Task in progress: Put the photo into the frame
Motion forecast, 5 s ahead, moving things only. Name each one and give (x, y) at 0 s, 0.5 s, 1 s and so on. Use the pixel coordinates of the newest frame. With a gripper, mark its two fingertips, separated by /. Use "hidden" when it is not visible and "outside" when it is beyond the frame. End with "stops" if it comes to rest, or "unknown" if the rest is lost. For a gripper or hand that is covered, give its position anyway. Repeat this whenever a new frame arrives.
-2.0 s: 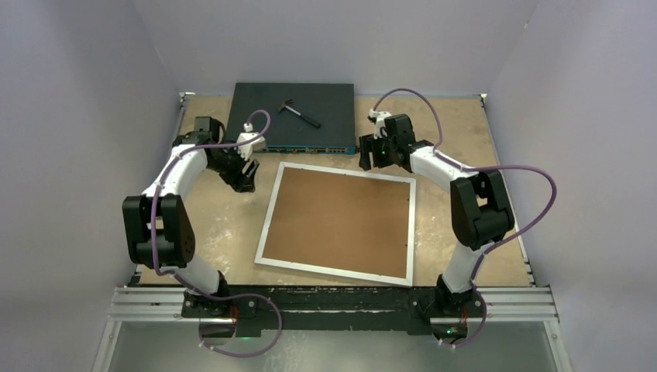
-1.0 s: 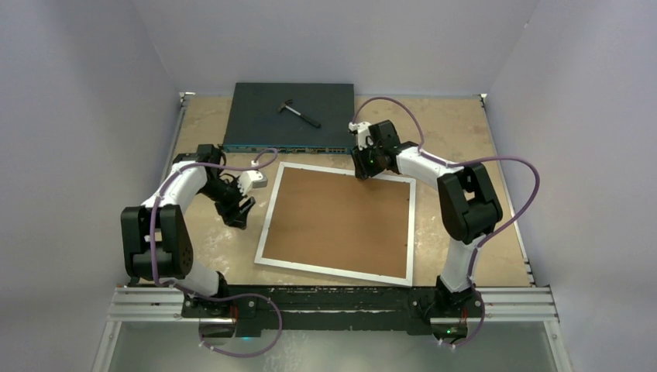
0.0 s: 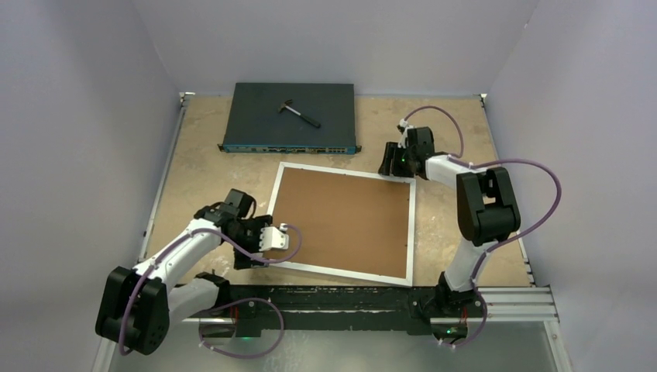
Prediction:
white picture frame with brown backing: (341, 222) (342, 221) (341, 215) (341, 215) (341, 215) (341, 215) (341, 215) (340, 215) (331, 217) (318, 219) (313, 220)
robot's left gripper: (259, 237)/(256, 266) (251, 236)/(255, 262) (246, 226)/(254, 249) (245, 226)/(254, 248) (245, 226)/(254, 248) (240, 226)/(250, 247) (233, 197)/(248, 216) (230, 192)/(246, 208) (238, 200)/(248, 212) (240, 197)/(250, 209) (230, 218)/(234, 242)
robot's right gripper: (379, 172)/(392, 173) (383, 177)/(393, 178) (374, 197)/(383, 198) (381, 157)/(396, 160) (391, 173)/(404, 176) (380, 199)/(391, 202) (406, 170)/(425, 179) (400, 184)/(416, 191) (373, 188)/(388, 193) (373, 186)/(389, 191) (364, 164)/(380, 167)

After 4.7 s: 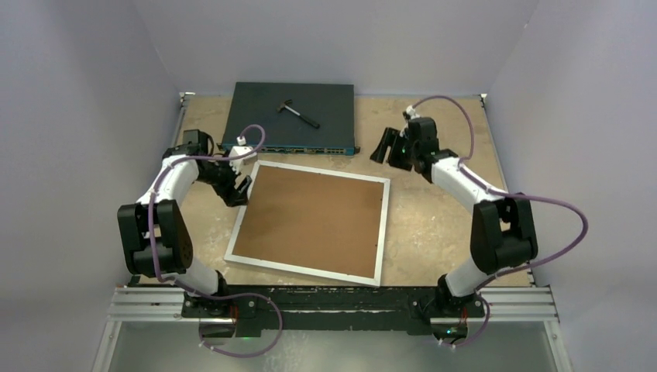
white picture frame with brown backing: (313, 220) (313, 220) (314, 219) (316, 215) (321, 213) (336, 212) (340, 211) (340, 210) (341, 210) (342, 206) (352, 204)
robot's left gripper: (237, 185)/(248, 203) (225, 226)/(227, 251) (222, 235)/(224, 259) (224, 230)/(227, 248) (235, 238)/(235, 248) (254, 242)/(253, 250) (257, 221)/(257, 234) (257, 194)/(260, 206) (262, 196)/(265, 208) (262, 199)/(265, 211) (285, 221)/(282, 237)
robot's right gripper: (372, 158)/(389, 163) (363, 166)/(378, 169) (362, 172)/(375, 175) (367, 193)/(378, 196) (383, 192)/(399, 198) (368, 240)/(373, 241) (354, 284)/(359, 284) (371, 258)/(377, 261) (367, 263)/(367, 263) (378, 267)/(378, 267) (394, 236)/(395, 237)

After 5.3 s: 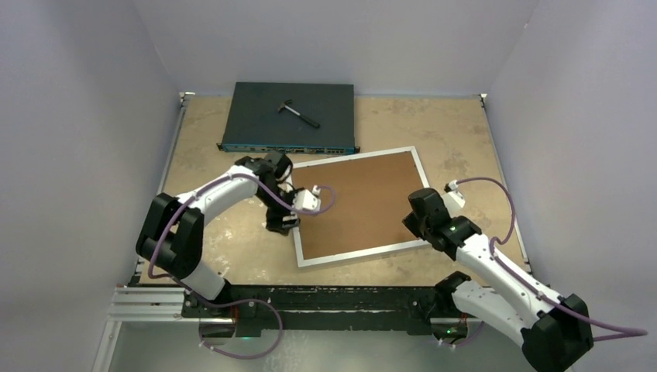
white picture frame with brown backing: (360, 204) (361, 207) (361, 208) (362, 207) (364, 204) (367, 204) (369, 204) (372, 203) (376, 202) (389, 195) (405, 187)
robot's left gripper: (292, 216)/(288, 234) (286, 147)/(292, 159) (285, 149)/(292, 160) (285, 152)/(291, 163) (286, 164)/(289, 172) (287, 181)/(288, 189) (306, 201)/(306, 211) (281, 195)/(281, 207) (288, 184)/(291, 194) (305, 211)/(307, 220) (303, 192)/(307, 201)
robot's right gripper: (406, 219)/(407, 220) (393, 246)/(393, 246) (379, 232)/(379, 232) (390, 263)/(390, 263) (400, 249)/(400, 249) (408, 246)/(420, 254) (429, 230)/(438, 239) (436, 223)/(445, 231) (448, 213)/(456, 221) (456, 163)/(461, 170) (455, 142)/(465, 156)

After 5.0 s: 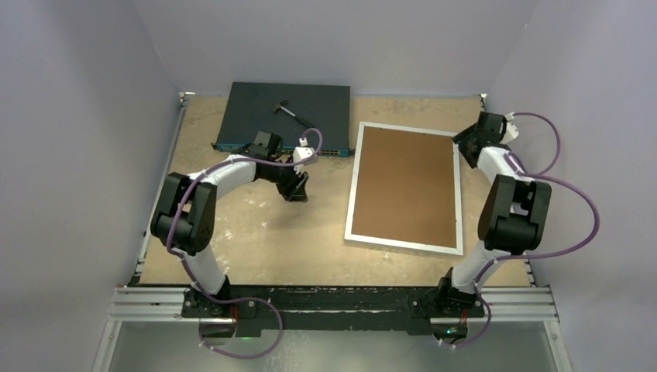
robot's left gripper: (303, 190)/(308, 199) (313, 175)/(319, 184) (314, 173)/(320, 181) (315, 170)/(321, 179) (323, 180)/(330, 188) (331, 180)/(337, 186) (334, 181)/(338, 186) stops
robot's right gripper: (457, 142)/(467, 156) (448, 169)/(459, 185) (459, 164)/(472, 181) (449, 184)/(459, 200) (441, 190)/(454, 206) (450, 161)/(458, 171) (453, 158)/(458, 164) stops

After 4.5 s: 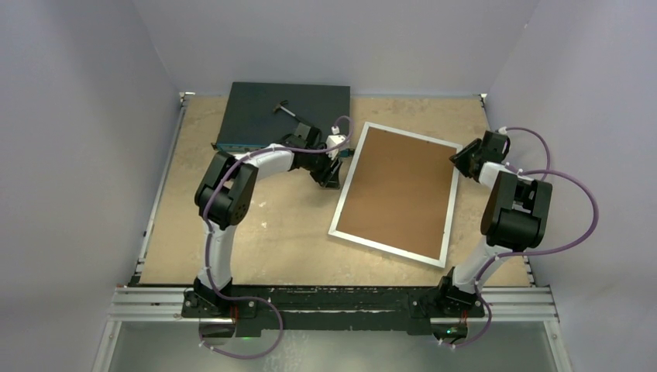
robot's left gripper: (334, 180)/(339, 187) (338, 182)/(343, 187) (342, 185)/(345, 189) stops
robot's right gripper: (451, 158)/(456, 164) (450, 160)/(454, 166) (452, 158)/(456, 164) (458, 158)/(463, 164) (456, 160)/(460, 165) (455, 160)/(458, 163) (455, 161)/(456, 163) (454, 161)/(455, 164) (444, 163)/(445, 165) (445, 162)/(447, 165) (457, 174)/(459, 178)

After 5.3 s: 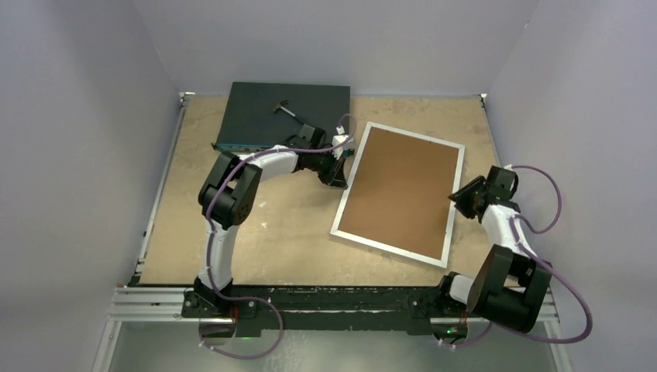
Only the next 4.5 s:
robot's left gripper: (346, 186)/(347, 187) (346, 186)/(347, 187) (346, 186)/(347, 187) (346, 186)/(347, 186) (346, 186)/(347, 186) (346, 186)/(347, 186) (347, 186)/(347, 186) (344, 184)/(345, 185) (335, 194)/(336, 194) (351, 213)/(351, 214)
robot's right gripper: (450, 196)/(456, 204) (450, 212)/(458, 221) (443, 222)/(449, 229) (440, 224)/(447, 231) (440, 224)/(446, 231) (438, 224)/(445, 231) (435, 225)/(442, 232) (437, 182)/(452, 199) (447, 179)/(464, 197) (447, 163)/(463, 180)

